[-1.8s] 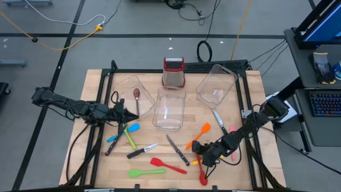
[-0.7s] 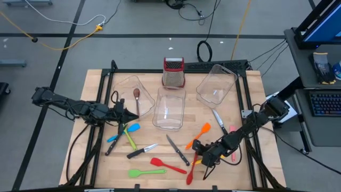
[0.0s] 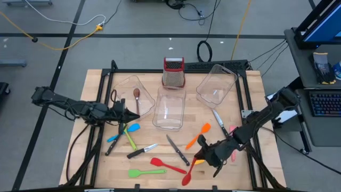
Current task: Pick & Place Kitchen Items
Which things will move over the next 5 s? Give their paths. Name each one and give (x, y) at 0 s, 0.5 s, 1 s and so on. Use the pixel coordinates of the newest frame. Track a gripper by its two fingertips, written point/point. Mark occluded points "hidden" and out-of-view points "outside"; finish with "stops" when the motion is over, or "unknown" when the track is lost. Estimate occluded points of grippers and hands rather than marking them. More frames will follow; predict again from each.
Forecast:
red silicone spoon: (190, 172) (180, 159) (173, 143) (166, 131) (165, 128) (165, 127) (164, 126) (163, 126) (165, 125) (164, 120) (151, 100)
robot's left gripper: (141, 117)/(141, 117) (149, 119)/(149, 123) (156, 125)/(155, 132) (162, 129)/(160, 136) (171, 128)/(169, 138) (173, 129)/(171, 139) (174, 125)/(172, 135) (176, 130)/(175, 133) (175, 130)/(175, 131) (172, 123)/(172, 124) (161, 104)/(161, 104)
robot's right gripper: (195, 159)/(194, 158) (186, 156)/(186, 155) (181, 146)/(180, 145) (173, 137)/(173, 136) (172, 136)/(172, 135) (172, 135)/(172, 134) (172, 133)/(172, 132) (170, 134)/(170, 133) (170, 135)/(170, 133) (172, 138)/(172, 135) (175, 144)/(174, 140)

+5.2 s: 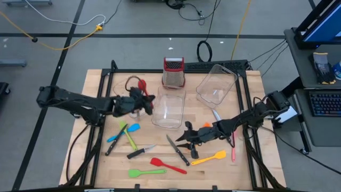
red silicone spoon: (145, 92) (135, 87) (132, 90) (133, 96) (134, 98) stops
robot's left gripper: (154, 95)/(155, 95) (140, 92)/(140, 92) (137, 96)/(137, 96) (135, 101)/(135, 101) (135, 103)/(135, 103) (134, 103)/(135, 103) (134, 103)/(136, 103) (133, 102)/(138, 103) (135, 97)/(140, 97) (137, 103)/(140, 107) (144, 111)/(146, 116)

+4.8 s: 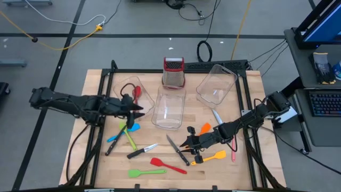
robot's left gripper: (144, 108)/(145, 114) (142, 110)/(143, 115) (137, 112)/(138, 117) stops
robot's right gripper: (181, 151)/(180, 148) (184, 150)/(183, 147) (195, 145)/(195, 141) (213, 136)/(215, 133) (217, 135)/(220, 130) (223, 132)/(227, 127) (223, 130)/(227, 125) (222, 128)/(227, 124) (223, 130)/(228, 125) (224, 129)/(225, 127) (220, 130)/(222, 129)

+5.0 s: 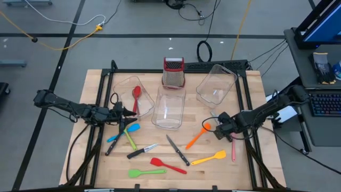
black-handled knife: (221, 127) (217, 132) (214, 137) (210, 142) (207, 119) (207, 104) (206, 105) (203, 113) (196, 121) (183, 133) (184, 138)
robot's left gripper: (137, 114)/(138, 119) (137, 114)/(138, 119) (137, 114)/(138, 119) (137, 114)/(138, 119) (137, 114)/(138, 119) (137, 114)/(138, 119) (138, 113)/(138, 118) (139, 114)/(139, 120) (146, 116)/(146, 122) (159, 126)/(157, 132) (171, 131)/(169, 138)
robot's right gripper: (220, 130)/(222, 129) (203, 139)/(203, 138) (207, 148)/(205, 146) (210, 147)/(208, 145) (201, 119)/(202, 116) (206, 104)/(207, 102) (201, 111)/(202, 109) (198, 124)/(198, 122) (193, 123)/(193, 121) (181, 137)/(180, 135) (183, 143)/(181, 140)

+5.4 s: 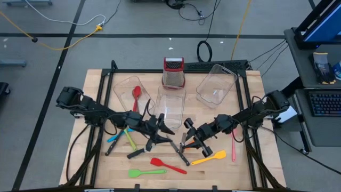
black-handled knife: (183, 143) (183, 142) (182, 145) (180, 145) (177, 145) (176, 144) (175, 142) (175, 141) (175, 141) (177, 132) (173, 118)
robot's left gripper: (175, 135)/(172, 142) (174, 138)/(170, 145) (176, 136)/(173, 143) (178, 136)/(176, 142) (177, 141)/(173, 147) (176, 144)/(172, 150) (176, 145)/(172, 151) (175, 146)/(172, 151) (174, 147)/(173, 150) (176, 138)/(175, 140) (175, 115)/(175, 117)
robot's right gripper: (182, 147)/(181, 144) (182, 146)/(180, 143) (182, 148)/(180, 145) (178, 150)/(176, 148) (176, 148)/(175, 145) (175, 147)/(174, 144) (173, 143)/(172, 140) (171, 139)/(170, 137) (171, 144)/(168, 138) (176, 143)/(175, 138) (192, 142)/(191, 137)

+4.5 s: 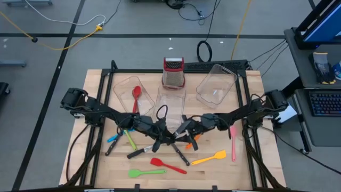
black-handled knife: (177, 132) (173, 118) (169, 103) (170, 101) (172, 104) (171, 105) (171, 108) (170, 110) (169, 108) (169, 108) (170, 111)
robot's left gripper: (176, 138)/(175, 140) (175, 115)/(175, 117) (167, 103)/(169, 105) (166, 109)/(168, 110) (168, 110)/(169, 112) (163, 112)/(165, 114) (162, 115)/(164, 117) (163, 116)/(165, 118) (163, 114)/(164, 115) stops
robot's right gripper: (176, 143)/(175, 138) (192, 142)/(191, 137) (196, 143)/(194, 138) stops

